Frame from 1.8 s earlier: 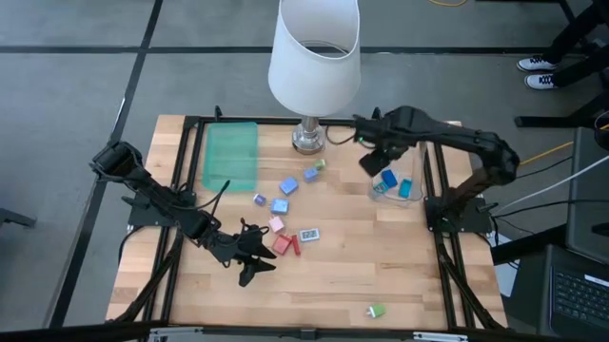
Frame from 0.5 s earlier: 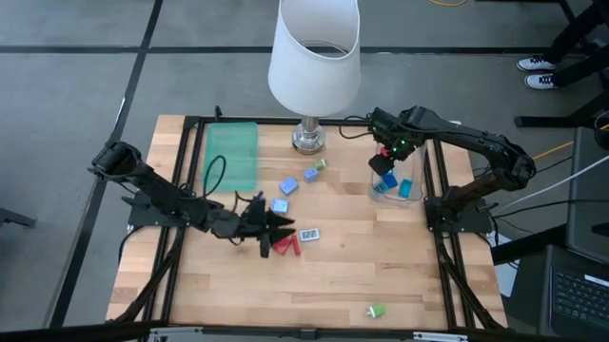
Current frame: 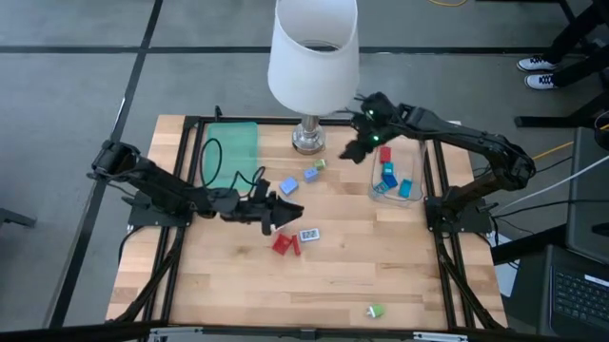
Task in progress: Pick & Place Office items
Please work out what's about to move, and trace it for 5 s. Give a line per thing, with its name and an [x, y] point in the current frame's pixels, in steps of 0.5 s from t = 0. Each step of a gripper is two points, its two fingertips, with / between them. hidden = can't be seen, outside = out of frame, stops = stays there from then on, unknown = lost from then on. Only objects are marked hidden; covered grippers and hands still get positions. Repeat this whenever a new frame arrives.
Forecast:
lamp with white shade: [313, 66] [303, 52] [333, 68] [321, 66] stops
robot's left gripper: [304, 209]/[304, 214] [294, 229]/[297, 238] [301, 236]/[304, 246] [303, 237]/[307, 247] [303, 234]/[307, 244] [312, 243]/[317, 254] [315, 243]/[320, 254] [311, 242]/[315, 252] [307, 231]/[311, 242] [305, 235]/[308, 246] [309, 230]/[312, 242]
robot's right gripper: [340, 159]/[345, 154] [328, 124]/[321, 120] [343, 122]/[333, 117] [343, 123]/[333, 118] [344, 124]/[334, 120] [402, 128]/[387, 117] [392, 163]/[388, 152] [375, 193]/[373, 184] [381, 188]/[377, 176] stops

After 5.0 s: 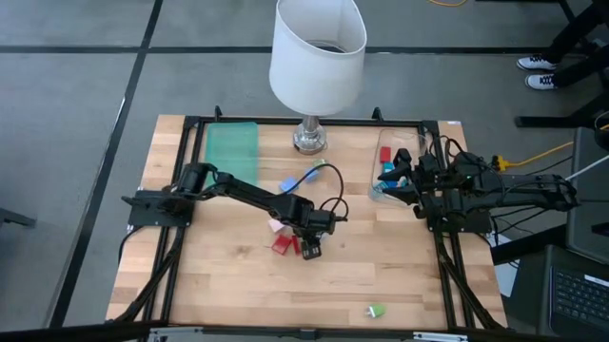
small white box: [313, 235] hidden hidden hidden hidden [372, 178] [381, 178] [387, 186] [393, 185] [394, 181] [396, 177]
robot's left gripper: [309, 230]/[312, 242] [315, 223]/[319, 235] [316, 218]/[319, 230] [313, 223]/[315, 235] [323, 224]/[324, 226] [367, 194]/[368, 195] [384, 176]/[385, 177] [391, 199]/[392, 200] [405, 185]/[406, 187] [405, 194]/[406, 195] [402, 174]/[403, 176]
robot's right gripper: [382, 190]/[377, 178] [383, 190]/[378, 178] [383, 190]/[378, 178] [384, 191]/[379, 179] [386, 189]/[381, 177] [391, 191]/[384, 179] [392, 192]/[385, 180] [445, 204]/[433, 190] [492, 210]/[477, 195] stops

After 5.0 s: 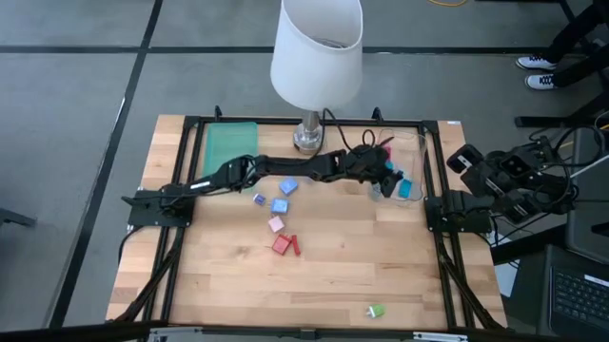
small white box: [396, 177] hidden hidden [396, 195] [396, 195] [396, 195] hidden hidden hidden hidden hidden
robot's left gripper: [402, 174]/[403, 176] [403, 176]/[408, 183] [413, 231]/[415, 239] [356, 180]/[355, 192] [260, 183]/[261, 196] [257, 249]/[260, 256] [248, 325]/[247, 331] outside stops
robot's right gripper: [493, 209]/[476, 195] [493, 208]/[476, 194] [477, 208]/[459, 195] [395, 169]/[381, 161] [343, 169]/[337, 163] [289, 211]/[289, 200] [291, 221]/[300, 213] [291, 248]/[302, 242] [290, 246]/[308, 237] [293, 250]/[308, 243] [303, 255]/[313, 250]

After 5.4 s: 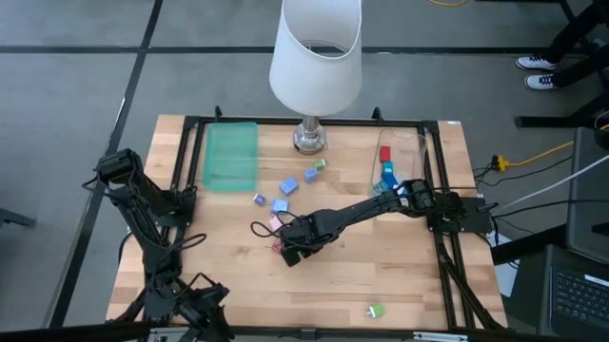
robot's left gripper: [233, 340]/outside [235, 339]/outside [236, 337]/[234, 340] [238, 337]/[236, 340] [239, 337]/[237, 340] [239, 337]/[237, 340] [240, 336]/[237, 340] [243, 333]/[241, 336] [248, 328]/[246, 332] [256, 320]/[255, 324] [270, 304]/[269, 307]
robot's right gripper: [307, 255]/[307, 254] [315, 264]/[317, 263] [309, 263]/[322, 251] [299, 244]/[311, 231] [295, 246]/[306, 234] [297, 247]/[306, 236] [299, 241]/[301, 239] [321, 189]/[323, 187] [389, 144]/[392, 143] [391, 181]/[393, 180] [387, 181]/[399, 176]

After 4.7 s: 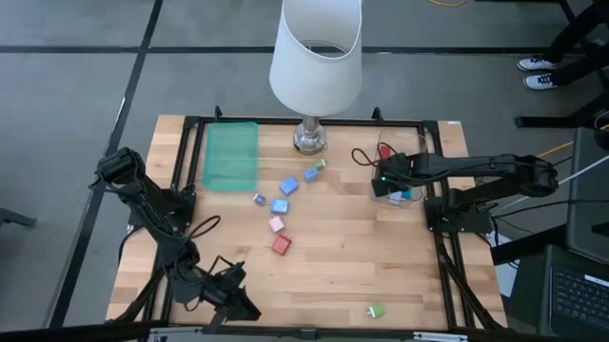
robot's left gripper: [261, 316]/[260, 319] [274, 296]/[274, 299] [282, 282]/[282, 285] [302, 253]/[302, 257] [285, 240]/[285, 255] [260, 215]/[262, 232] [253, 195]/[250, 208] [263, 192]/[256, 208] [266, 193]/[258, 206] [264, 195]/[258, 207] [263, 199]/[261, 206]
robot's right gripper: [393, 185]/[396, 184] [385, 178]/[398, 172] [374, 176]/[385, 170] [328, 187]/[331, 181] [332, 226]/[332, 217] [331, 223]/[332, 215] [330, 205]/[332, 200] [330, 205]/[332, 200] [330, 210]/[331, 204] stops

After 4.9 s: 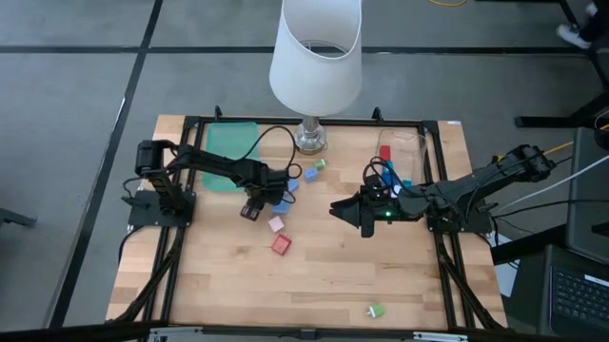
small purple stamp: hidden hidden hidden [244, 176] [230, 159] hidden [231, 167] stops
robot's left gripper: [264, 198]/[261, 205] [275, 213]/[275, 220] [276, 191]/[278, 198] [247, 174]/[251, 179] [232, 156]/[239, 160] [249, 172]/[255, 182] [257, 214]/[254, 231] [269, 229]/[260, 245] [276, 224]/[265, 241] [281, 218]/[266, 232] [283, 221]/[268, 234]

